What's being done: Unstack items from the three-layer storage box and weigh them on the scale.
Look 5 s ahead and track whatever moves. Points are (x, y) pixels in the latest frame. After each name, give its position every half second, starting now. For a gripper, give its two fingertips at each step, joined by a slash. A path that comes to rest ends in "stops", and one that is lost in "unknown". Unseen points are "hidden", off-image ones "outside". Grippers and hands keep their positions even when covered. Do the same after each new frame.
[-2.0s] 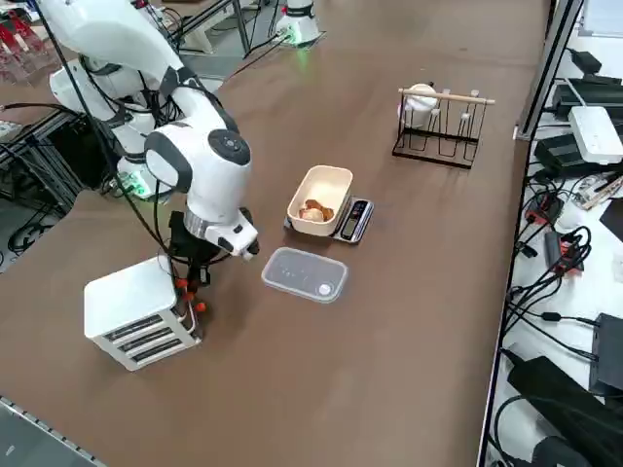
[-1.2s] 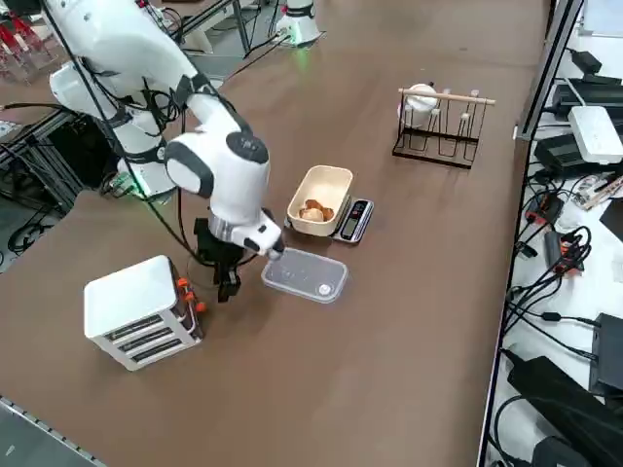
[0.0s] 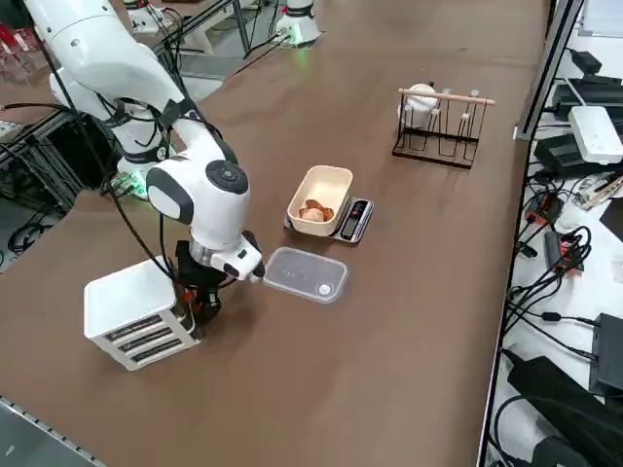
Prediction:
dark translucent drawer with orange handle: (174, 319) (174, 319) (175, 319) (177, 318) (191, 312) (210, 304) (216, 301) stops
gripper: (203, 318)/(200, 304) (202, 316)/(200, 306) (201, 313)/(200, 308) (202, 311)/(201, 307) (223, 301)/(222, 297) (244, 290)/(243, 286) (253, 292)/(250, 278) (247, 277)/(241, 245) (219, 294)/(213, 264) (224, 304)/(219, 275) (222, 311)/(216, 283)

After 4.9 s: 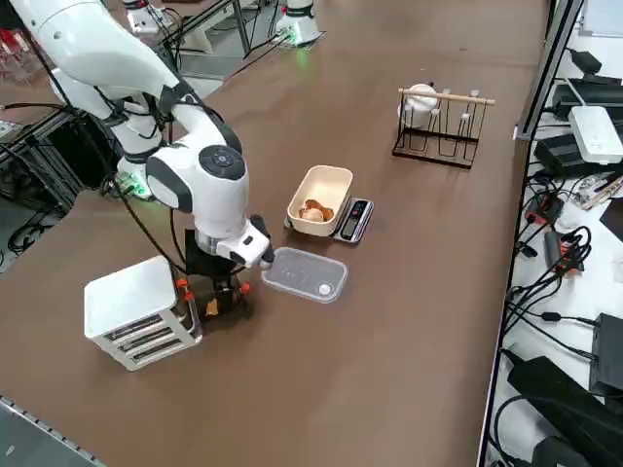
golden-brown toy food piece: (221, 302) (218, 301) (216, 301) (213, 301) (240, 259) (267, 217) (291, 199) (311, 204) (325, 195) (332, 191) (332, 192)
gripper: (221, 310)/(216, 282) (224, 314)/(218, 286) (226, 317)/(222, 294) (216, 310)/(213, 295) (224, 275)/(223, 260) (256, 230)/(259, 215) (294, 196)/(303, 183) (297, 201)/(315, 174) (287, 210)/(298, 186) (257, 239)/(257, 238) (261, 261)/(261, 260)

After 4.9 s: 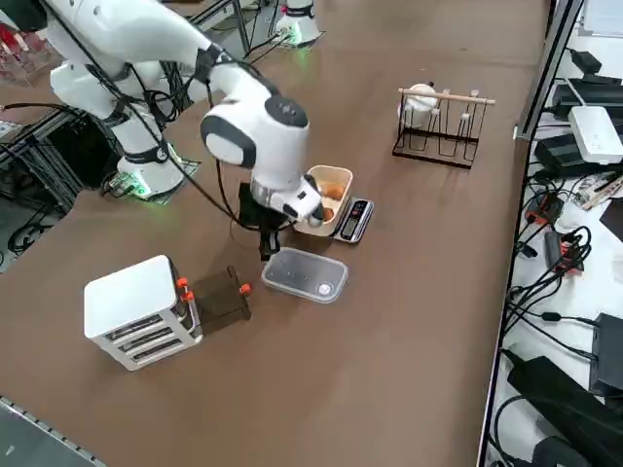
dark translucent drawer with orange handle: (217, 301) (215, 302) (203, 307) (181, 317) (175, 319) stops
gripper: (264, 254)/(264, 254) (249, 278)/(249, 277) (233, 289)/(233, 288) (207, 298)/(207, 297) (200, 301)/(200, 301) (198, 296)/(198, 295) (220, 262)/(220, 261) (251, 222)/(252, 217) (279, 180)/(294, 155) (273, 138)/(297, 113) (271, 101)/(300, 80)

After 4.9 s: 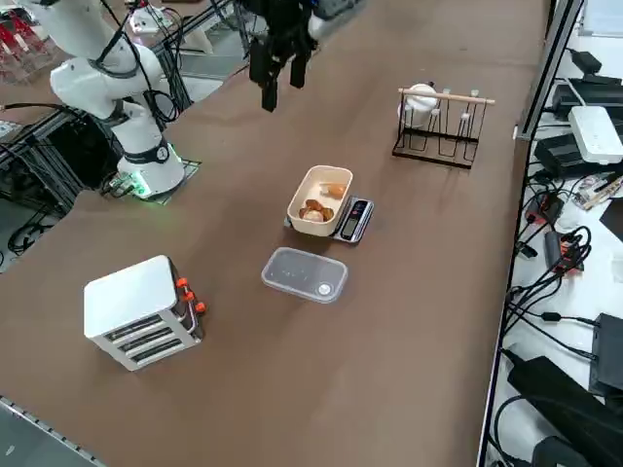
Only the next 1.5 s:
gripper: (269, 109)/(297, 87) (277, 90)/(307, 66) (288, 91)/(312, 71) (282, 69)/(303, 49)

